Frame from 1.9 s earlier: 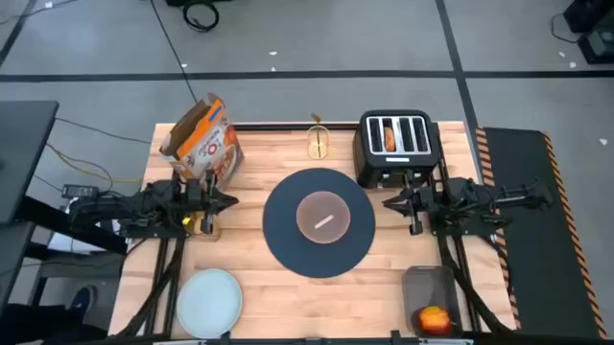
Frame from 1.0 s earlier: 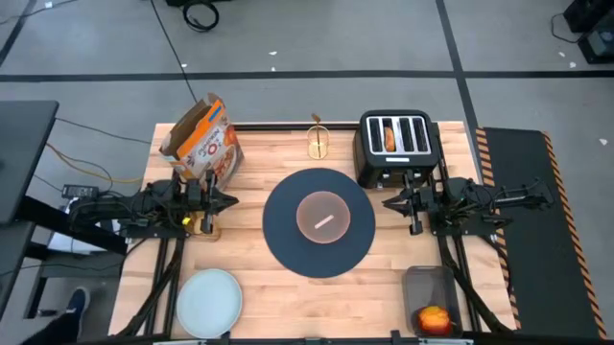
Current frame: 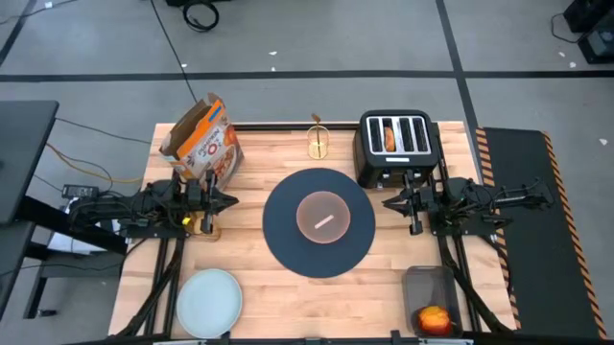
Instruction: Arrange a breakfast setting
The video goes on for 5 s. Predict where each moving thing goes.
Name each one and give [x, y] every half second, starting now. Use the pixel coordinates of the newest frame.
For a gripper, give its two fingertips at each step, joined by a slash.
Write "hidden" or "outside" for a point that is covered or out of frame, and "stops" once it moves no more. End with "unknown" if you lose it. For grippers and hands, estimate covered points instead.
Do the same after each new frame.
left gripper: [239, 199]/[239, 201] [239, 199]/[239, 201] [239, 199]/[239, 201] [239, 199]/[239, 201] [239, 199]/[239, 201] [239, 199]/[239, 201] [239, 199]/[239, 201] [238, 198]/[238, 200] [237, 196]/[237, 198] [229, 180]/[233, 184] [217, 156]/[227, 161]

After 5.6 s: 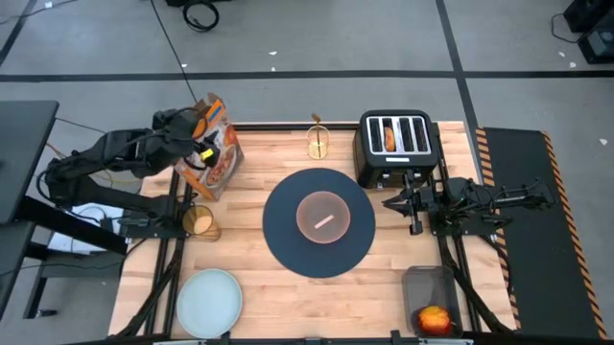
orange cereal box: [202, 148] [202, 148] [205, 148] [208, 148] [218, 148] [233, 148] [239, 157] [245, 152] [247, 128] stops
left gripper: [201, 127]/[219, 133] [187, 143]/[208, 153] [190, 148]/[210, 160] [193, 154]/[212, 167] [199, 155]/[213, 165] [204, 148]/[209, 152] [207, 153]/[211, 157] [208, 149]/[212, 153] [202, 132]/[206, 137] [204, 130]/[207, 135] [206, 127]/[210, 131]
right gripper: [382, 201]/[382, 204] [382, 201]/[382, 204] [382, 201]/[382, 204] [382, 201]/[382, 204] [382, 201]/[382, 204] [386, 195]/[386, 198] [382, 176]/[381, 181] [344, 174]/[341, 185] [323, 162]/[317, 182] [308, 158]/[303, 180] [303, 166]/[300, 176]

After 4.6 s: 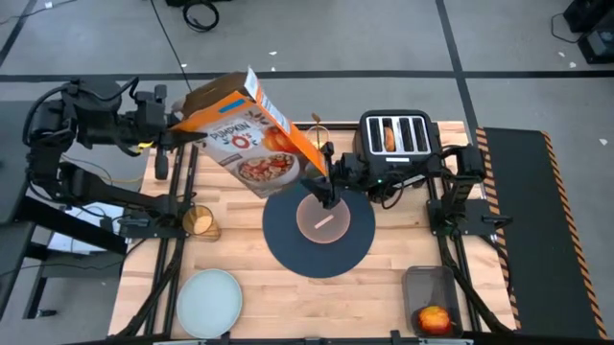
orange cereal box: [248, 132] [250, 131] [285, 138] [319, 145] [351, 166] [374, 185] [377, 194] [376, 200] stops
left gripper: [204, 130]/[208, 135] [206, 126]/[210, 130] [211, 126]/[214, 139] [216, 127]/[218, 147] [243, 143]/[247, 162] [274, 161]/[278, 178] [281, 164]/[285, 181] stops
right gripper: [305, 158]/[300, 180] [302, 168]/[300, 174] [337, 170]/[335, 177] [372, 172]/[370, 179] [402, 181]/[400, 187] [420, 190]/[418, 196] [421, 194]/[420, 200] [418, 196]/[418, 202] [416, 196]/[416, 202] [421, 194]/[421, 199] [423, 198]/[423, 204]

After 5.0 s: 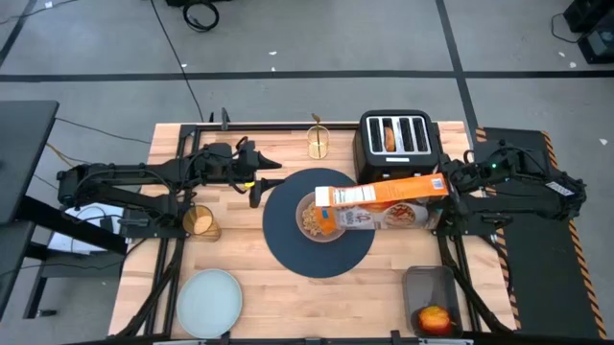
orange cereal box: [378, 202] [381, 203] [388, 201] [394, 200] [396, 196] [391, 172] [390, 138] [373, 136] [365, 137] [362, 133] [348, 120]
left gripper: [282, 166]/[285, 181] [282, 163]/[285, 178] [280, 160]/[283, 176] [278, 154]/[282, 171] [279, 150]/[283, 168] [290, 158]/[293, 177] [311, 148]/[315, 172] [341, 145]/[346, 172] [354, 147]/[361, 168] [354, 152]/[358, 159] [336, 137]/[340, 144]
right gripper: [423, 198]/[423, 204] [426, 199]/[426, 205] [433, 197]/[433, 203] [440, 199]/[439, 205] [444, 198]/[443, 204] [444, 187]/[441, 193] [438, 172]/[436, 178] [423, 169]/[420, 175] [413, 170]/[410, 177] [414, 162]/[411, 176] [422, 141]/[418, 169]

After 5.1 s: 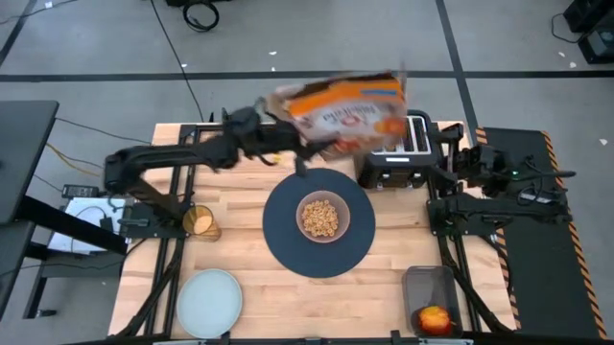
orange cereal box: [345, 118] [296, 112] [246, 111] [209, 115] [194, 119] [192, 122] [193, 125] stops
left gripper: [332, 134]/[337, 141] [281, 132]/[286, 138] [235, 133]/[241, 138] [204, 139]/[211, 142] [190, 144]/[198, 145] [187, 142]/[196, 143] [182, 137]/[196, 138] [173, 127]/[192, 132] [169, 98]/[182, 124] [198, 85]/[210, 103] [261, 145]/[263, 172]
right gripper: [423, 137]/[419, 168] [420, 136]/[416, 167] [418, 135]/[413, 166] [416, 133]/[412, 163] [413, 132]/[408, 161] [409, 133]/[403, 159] [406, 134]/[400, 160] [405, 136]/[399, 161] [404, 136]/[398, 161] [404, 136]/[398, 161] [399, 130]/[388, 155]

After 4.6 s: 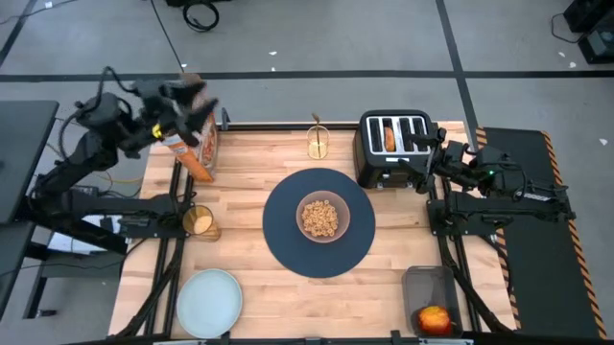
light blue plate: [209, 303] [209, 303] [209, 303] [209, 303] [209, 303] [209, 303] [214, 299] [232, 290] [262, 272] [277, 250] [276, 250]
left gripper: [205, 83]/[218, 99] [275, 160]/[274, 191] [274, 215]/[271, 245] [266, 270]/[260, 301] [192, 309]/[203, 324] [203, 316]/[208, 323] [210, 314]/[214, 318] [226, 305]/[229, 307] [252, 287]/[255, 289] [267, 267]/[270, 269] [265, 265]/[268, 269]
right gripper: [404, 136]/[398, 161] [397, 128]/[386, 153] [373, 142]/[359, 157] [356, 156]/[342, 164] [366, 162]/[349, 170] [366, 169]/[352, 183] [366, 177]/[353, 197] [366, 186]/[354, 211] [364, 196]/[358, 223] [367, 206]/[363, 234] [364, 208]/[360, 237]

